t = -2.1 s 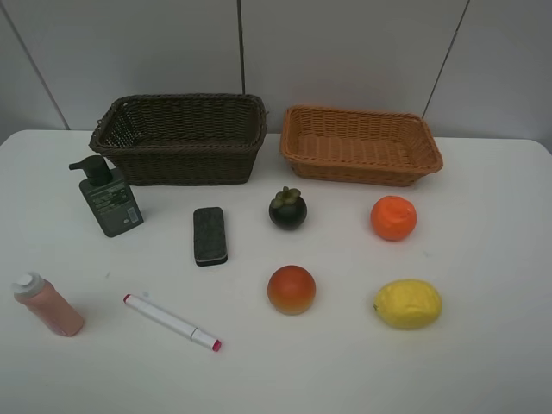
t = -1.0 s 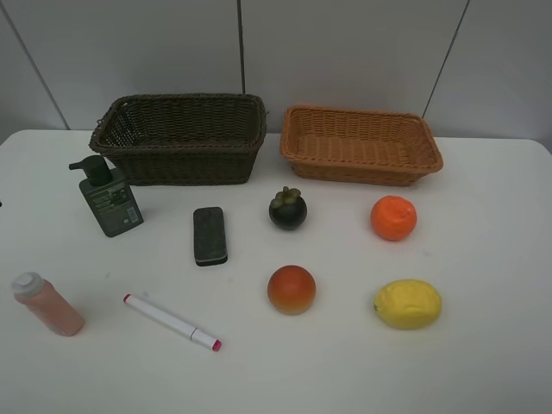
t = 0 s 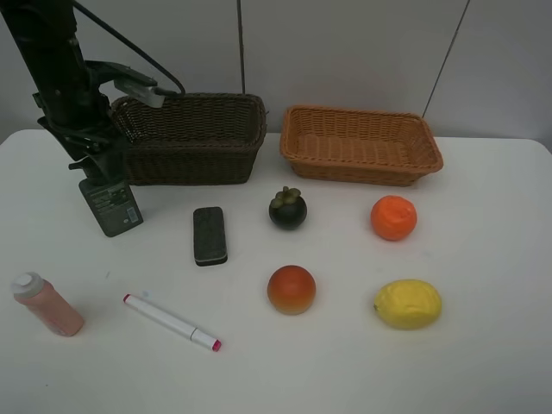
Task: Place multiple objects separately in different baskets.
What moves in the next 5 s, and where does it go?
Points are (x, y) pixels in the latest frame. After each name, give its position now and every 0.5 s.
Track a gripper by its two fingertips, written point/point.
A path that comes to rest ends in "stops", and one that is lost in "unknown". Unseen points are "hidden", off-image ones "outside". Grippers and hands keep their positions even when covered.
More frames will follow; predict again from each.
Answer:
dark green pump bottle: (109, 198) (109, 198) (109, 198) (109, 202) (107, 196) (113, 134) (119, 95) (129, 122) (140, 126) stops
left gripper: (81, 164)/(118, 184) (88, 176)/(128, 194) (96, 189)/(137, 205) (98, 189)/(131, 203) (96, 180)/(127, 193) (99, 120)/(130, 128) (102, 83)/(133, 86) (101, 105)/(139, 104) (79, 106)/(132, 100) (45, 149)/(95, 146) (9, 263)/(37, 275)

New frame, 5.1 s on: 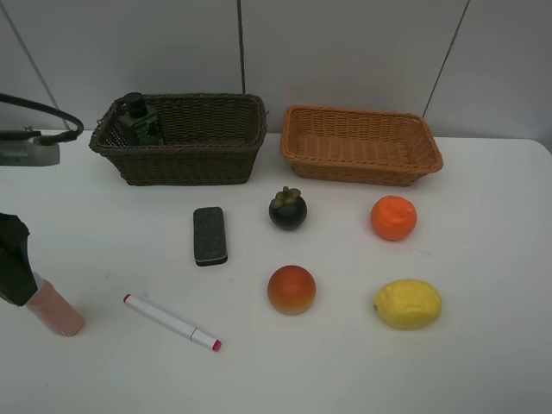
pink bottle with white cap: (48, 305) (48, 305) (48, 305) (48, 305) (47, 303) (46, 304) (40, 306) (33, 253) (87, 160) (146, 94) (181, 116)
left gripper: (0, 291)/(22, 305) (2, 297)/(44, 311) (7, 300)/(62, 315) (16, 294)/(63, 311) (27, 287)/(67, 303) (30, 298)/(67, 317) (25, 300)/(62, 317) (18, 249)/(58, 262) (69, 158)/(110, 164) (125, 94)/(164, 93) (161, 104)/(195, 97)

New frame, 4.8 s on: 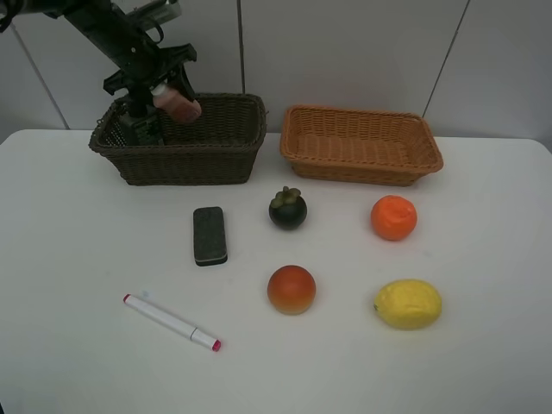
pink bottle with white cap: (177, 103) (190, 143) (194, 144) (194, 144) (194, 144) hidden hidden (194, 144) (194, 144) hidden (194, 144)
black and blue board eraser: (210, 235) (210, 235) (210, 235) (210, 235) (210, 235) (210, 235) (210, 235) (210, 236) (212, 237) (227, 200) (238, 122)
left gripper: (160, 106)/(192, 100) (163, 99)/(201, 90) (151, 56)/(194, 39) (151, 61)/(202, 45) (180, 149)/(238, 148) (183, 215)/(241, 221) (176, 231)/(231, 238) (181, 244)/(230, 251) (192, 245)/(230, 251) (209, 207)/(247, 211) (222, 123)/(255, 126)

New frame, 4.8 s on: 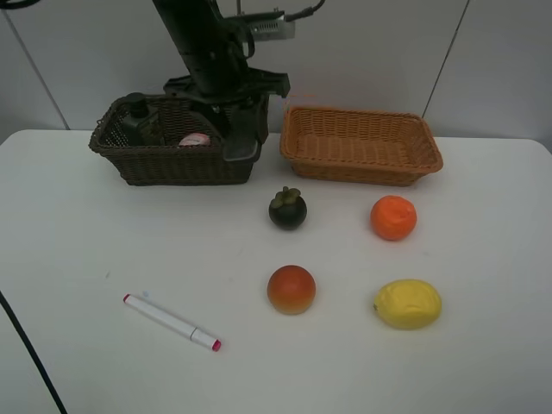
black and blue board eraser: (242, 133) (231, 105) (225, 143) stops
left gripper: (225, 140)/(261, 143) (217, 99)/(246, 99) (198, 85)/(242, 91) (222, 86)/(259, 106) (191, 215)/(205, 243) (171, 309)/(168, 344) (174, 311)/(168, 349) (172, 310)/(161, 348) (170, 308)/(154, 348) (166, 309)/(145, 351) (161, 321)/(138, 361)

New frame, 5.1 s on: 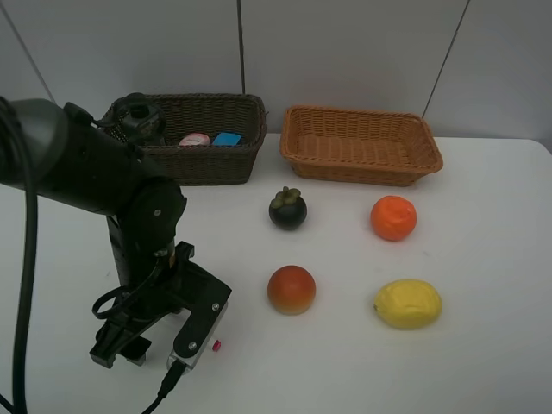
white marker with pink ends: (172, 323) (173, 322) (174, 312) (175, 301) (177, 291) (188, 225) (200, 159) (207, 109) (198, 122) (188, 136) (186, 139)
left gripper: (160, 323)/(137, 362) (161, 331)/(147, 366) (167, 317)/(154, 343) (173, 302)/(162, 320) (179, 287)/(169, 298) (186, 217)/(185, 221) (194, 146)/(200, 145) (185, 91)/(198, 87) (107, 97)/(124, 101) (29, 102)/(49, 115) outside

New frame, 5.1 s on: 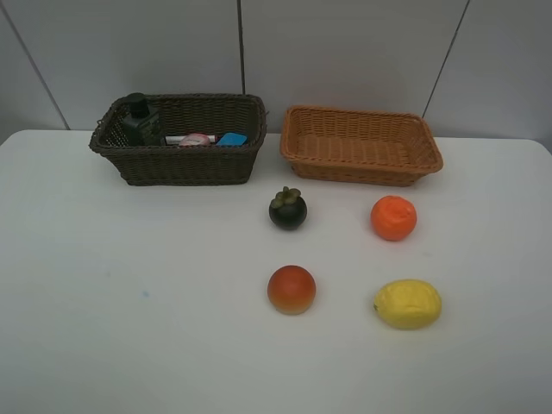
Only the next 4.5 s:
right gripper: outside outside outside outside outside (499, 244)/(534, 255) (418, 213)/(483, 217) (387, 209)/(443, 209) (372, 220)/(424, 218) (368, 229)/(418, 225)

